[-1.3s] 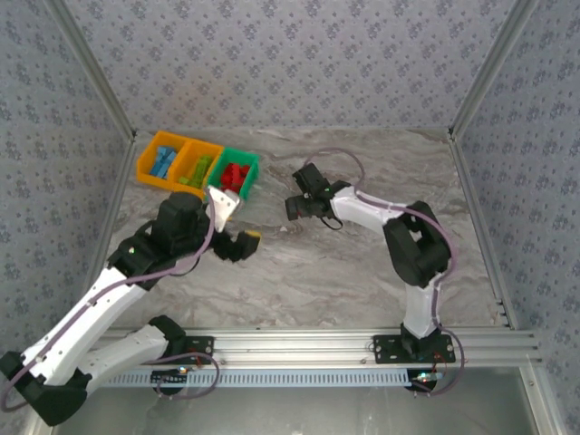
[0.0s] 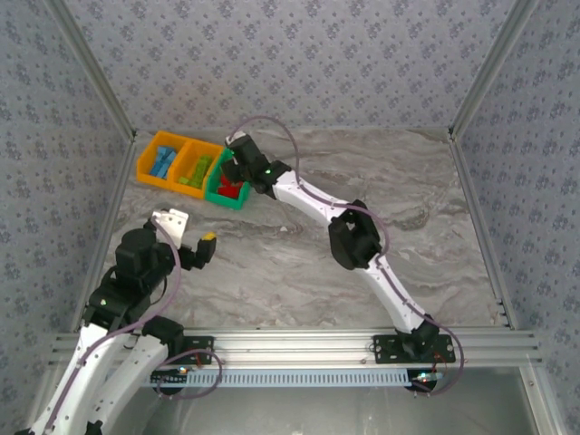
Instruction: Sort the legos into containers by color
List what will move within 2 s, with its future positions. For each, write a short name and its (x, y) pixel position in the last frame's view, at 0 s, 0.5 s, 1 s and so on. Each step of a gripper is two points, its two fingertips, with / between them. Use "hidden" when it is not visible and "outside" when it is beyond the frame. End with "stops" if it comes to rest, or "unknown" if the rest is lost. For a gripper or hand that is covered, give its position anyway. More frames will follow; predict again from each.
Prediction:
robot's left gripper: (175, 220)/(210, 233) (181, 217)/(214, 219) (168, 221)/(202, 222) (163, 220)/(193, 217) (167, 208)/(197, 206)
robot's right gripper: (229, 165)/(245, 159) (241, 165)/(264, 155) (363, 194)/(401, 192) (395, 219)/(427, 224) (390, 209)/(421, 212)

